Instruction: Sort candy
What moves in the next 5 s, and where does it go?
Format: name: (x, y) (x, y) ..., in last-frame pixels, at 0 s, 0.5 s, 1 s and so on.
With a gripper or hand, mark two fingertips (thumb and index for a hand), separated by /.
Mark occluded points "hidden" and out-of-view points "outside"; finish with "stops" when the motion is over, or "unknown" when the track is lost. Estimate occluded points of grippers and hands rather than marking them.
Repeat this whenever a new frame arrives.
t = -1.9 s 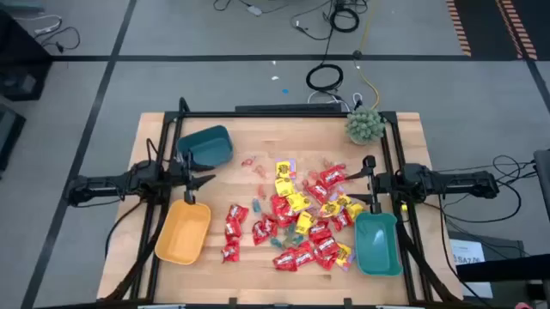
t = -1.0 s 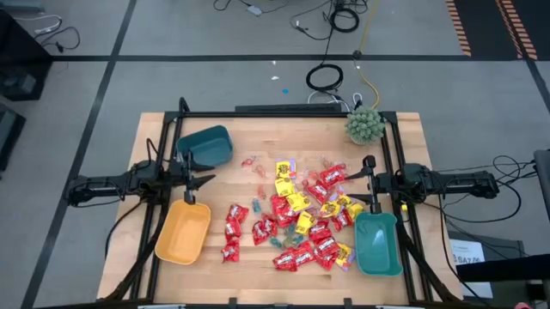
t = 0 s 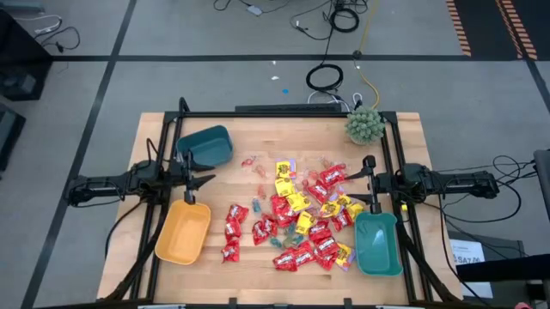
robot's left gripper: (216, 169)/(216, 177) (216, 169)/(216, 177) (216, 169)/(216, 177) (213, 163)/(213, 169) (204, 151)/(203, 157) (211, 145)/(215, 150) (244, 134)/(249, 137) (259, 128)/(264, 131) (239, 110)/(246, 120) (199, 118)/(206, 126) (197, 132)/(202, 140)

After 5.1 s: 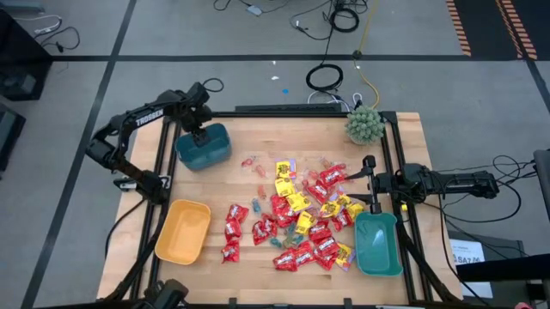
dark blue bin: (203, 147) (205, 149) (217, 136) (241, 154) (259, 159) (267, 142) stops
yellow and purple candy packet: (285, 168) (285, 168) (285, 168) (290, 168) (295, 167) (299, 166) stops
robot's left gripper: (195, 131)/(201, 139) (199, 134)/(200, 135) (206, 125)/(206, 125) (226, 145)/(227, 146) (251, 155)/(252, 155) (249, 137)/(249, 137) (251, 140)/(251, 140) (249, 144)/(252, 144) (248, 140)/(253, 141) (214, 149)/(219, 151) (189, 180)/(195, 182)

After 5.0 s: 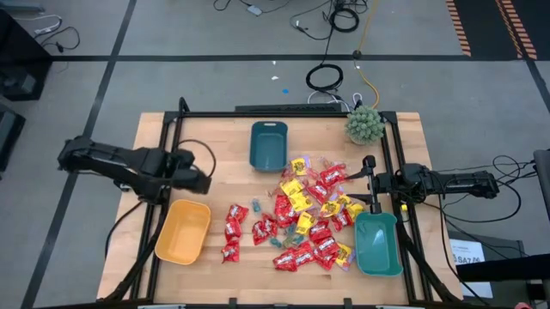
orange bin: (183, 232) (183, 232) (183, 231) (184, 231) (185, 230) (185, 230) (182, 227) (186, 230) (185, 233) (190, 222) (208, 173)
robot's left gripper: (189, 180)/(195, 182) (187, 193)/(190, 198) (199, 198)/(199, 203) (202, 205)/(201, 211) (205, 208)/(205, 213) (205, 202)/(204, 207) (204, 199)/(203, 205) (205, 204)/(204, 209) (201, 208)/(201, 209) (205, 193)/(205, 194) (217, 145)/(217, 145)

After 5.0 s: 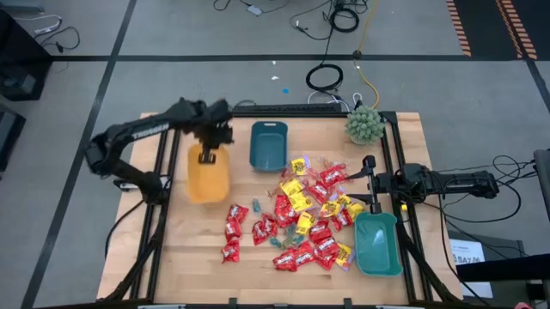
orange bin: (208, 173) (217, 137) (226, 144) stops
hand on the left: outside (180, 276)/(167, 272) (196, 277)/(180, 276) (198, 278)/(180, 277) (196, 279)/(178, 277) (181, 287)/(167, 285) outside outside outside outside outside
robot's left gripper: (217, 145)/(217, 145) (229, 117)/(229, 118) (236, 125)/(236, 125) (237, 125)/(237, 126) (235, 122)/(234, 124) (234, 114)/(234, 117) (236, 94)/(237, 96) (240, 120)/(241, 122) (232, 159)/(233, 161) (227, 163)/(228, 165) (226, 160)/(227, 162)

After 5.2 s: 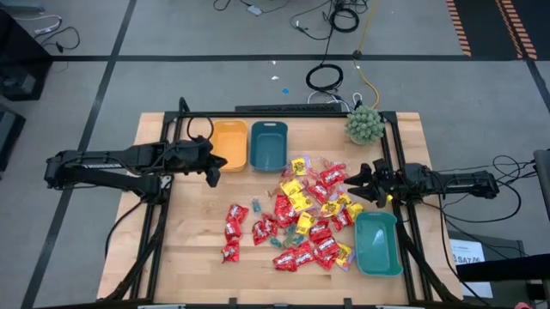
yellow and purple candy packet: (300, 166) (300, 166) (300, 166) (300, 166) (300, 166) (300, 172) (301, 181) hidden (302, 195) stops
red candy packet: (318, 191) (318, 191) (318, 191) (318, 191) (318, 191) (318, 193) (320, 203) (324, 212) stops
robot's right gripper: (347, 190)/(343, 182) (346, 172)/(345, 165) (334, 152)/(339, 145) (312, 148)/(323, 143) (311, 152)/(325, 149) (303, 161)/(317, 159) (309, 200)/(323, 197) (320, 195)/(336, 193) (357, 200)/(367, 186) (369, 212)/(373, 200) (370, 216)/(370, 203)

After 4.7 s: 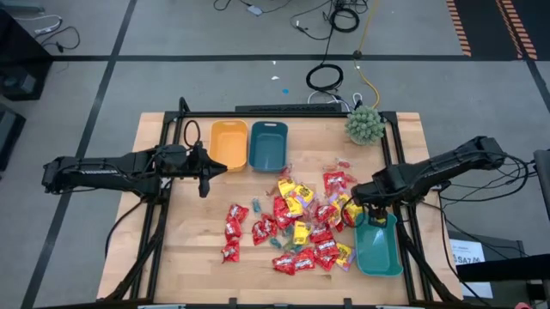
teal green bin: (377, 244) (370, 238) (363, 232) (349, 204) (325, 143) (317, 135) (313, 140) (310, 144) stops
hand on the right: outside outside outside outside (357, 301)/(367, 298) (351, 296)/(364, 293) (343, 288)/(359, 288) (339, 284)/(357, 284) outside outside outside
robot's right gripper: (375, 214)/(377, 202) (366, 217)/(367, 205) (371, 218)/(371, 217) (343, 170)/(343, 170) (319, 110)/(319, 110) (312, 111)/(312, 111) (307, 126)/(307, 126) (305, 125)/(305, 125) (306, 126)/(306, 124) (310, 116)/(311, 113) (314, 116)/(318, 110)

